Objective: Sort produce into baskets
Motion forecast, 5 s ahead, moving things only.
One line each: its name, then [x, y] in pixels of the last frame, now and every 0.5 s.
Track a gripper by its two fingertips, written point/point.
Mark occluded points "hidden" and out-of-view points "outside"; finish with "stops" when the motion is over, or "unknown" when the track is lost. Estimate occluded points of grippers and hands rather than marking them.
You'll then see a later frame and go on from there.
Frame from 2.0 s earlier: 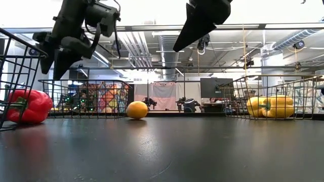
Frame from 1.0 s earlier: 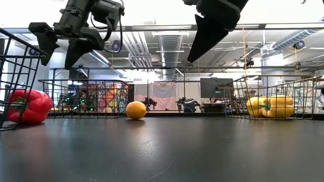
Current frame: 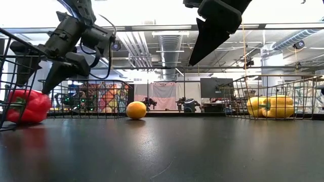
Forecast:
red bell pepper: [28, 107] [20, 106] [13, 105] [8, 104] [9, 96] [29, 77] [58, 21] hidden hidden hidden hidden
left gripper: [19, 86]/[45, 93] [10, 90]/[38, 99] [5, 93]/[33, 105] [3, 96]/[29, 108] [6, 91]/[28, 104] [22, 72]/[47, 84] [46, 11]/[77, 22] outside outside outside outside
right gripper: [190, 63]/[193, 65] [191, 64]/[194, 67] [191, 65]/[194, 68] [191, 65]/[194, 68] [192, 66]/[195, 69] [194, 67]/[197, 70] [200, 70]/[203, 72] [200, 68]/[204, 70] [198, 64]/[202, 66] stops

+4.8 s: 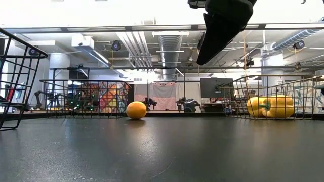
left gripper: outside outside outside outside [182, 21]/[182, 18] [214, 11]/[215, 7] [212, 15]/[213, 11] [210, 17]/[212, 13] [201, 9]/[203, 7] [188, 0]/[190, 0] outside
right gripper: [197, 63]/[201, 65] [197, 63]/[200, 65] outside outside outside outside outside outside outside outside [206, 76]/[216, 73]

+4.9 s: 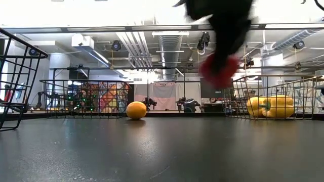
red bell pepper: [219, 70] [188, 87] [157, 103] [164, 108] [169, 103] [167, 105] [165, 105] [163, 105] [161, 107] [159, 108] [157, 109]
left gripper: outside outside [109, 0]/[109, 0] [120, 2]/[119, 0] [128, 13]/[121, 0] [125, 30]/[125, 10] [123, 46]/[127, 29] [124, 52]/[128, 38] [123, 53]/[127, 39] stops
right gripper: [213, 72]/[223, 70] [179, 88]/[191, 85] [146, 105]/[160, 101] [154, 116]/[167, 107] [158, 102]/[174, 97] [155, 101]/[174, 97] [151, 99]/[176, 98] [149, 97]/[176, 100] [147, 96]/[173, 100] [145, 95]/[171, 100] [157, 72]/[180, 81]

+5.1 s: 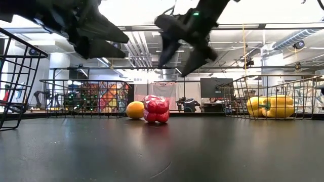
red bell pepper: [156, 109] [156, 109] [159, 109] [161, 109] [157, 95] [143, 65] [120, 55] [100, 74] [94, 87] [89, 97] [88, 93]
left gripper: [125, 56]/[128, 39] [135, 78]/[154, 71] [144, 97]/[170, 94] [147, 111]/[175, 109] [143, 102]/[169, 103] [130, 71]/[151, 74] [110, 57]/[125, 61] [90, 74]/[103, 78] [84, 87]/[96, 92] [78, 99]/[91, 100] [76, 97]/[90, 95]
right gripper: [160, 67]/[182, 76] [211, 65]/[227, 66] [247, 57]/[258, 56] [257, 52]/[263, 53] [260, 53]/[265, 54] [265, 51]/[269, 53] [268, 44]/[272, 47] [286, 59]/[291, 62] [279, 64]/[288, 70] [263, 70]/[276, 77] [240, 76]/[257, 79]

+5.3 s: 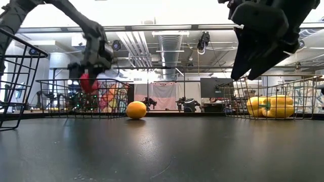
red bell pepper: [89, 83] [51, 25] hidden hidden hidden hidden hidden hidden hidden hidden hidden
orange-yellow lemon: [137, 110] [137, 110] [137, 110] [137, 110] [137, 110] [137, 110] [137, 110] [136, 110] [132, 100] [126, 82] [121, 65]
left gripper: [80, 84]/[91, 85] [38, 24]/[64, 24] outside outside outside outside [141, 69]/[140, 73] [142, 91]/[137, 95] [138, 96]/[132, 100] [129, 81]/[128, 85] [121, 66]/[123, 69]
right gripper: [234, 79]/[251, 79] [245, 72]/[257, 77] [251, 66]/[262, 74] [241, 69]/[249, 72] [236, 67]/[242, 70] [233, 55]/[241, 60] [234, 57]/[242, 61] [233, 72]/[238, 75] [231, 79]/[236, 82] [232, 78]/[240, 80] [234, 77]/[245, 79]

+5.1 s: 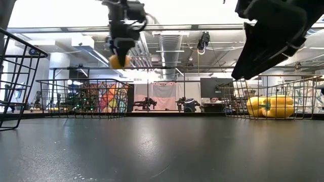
orange-yellow lemon: [119, 61] [95, 80] [91, 92] [89, 99] [82, 108] [76, 108] stops
left gripper: [119, 63]/[123, 66] [90, 79]/[102, 84] [84, 91]/[99, 95] [83, 95]/[97, 98] [85, 89]/[99, 89] [99, 59]/[110, 55] [110, 39]/[116, 28] [108, 44]/[109, 29] [97, 35]/[97, 21] [85, 25]/[84, 13] [74, 16]/[71, 5]
right gripper: [234, 77]/[246, 79] [233, 83]/[241, 85] [230, 86]/[235, 89] [227, 84]/[233, 86] [238, 81]/[248, 86] [256, 78]/[271, 86] outside outside outside outside [117, 60]/[127, 59]

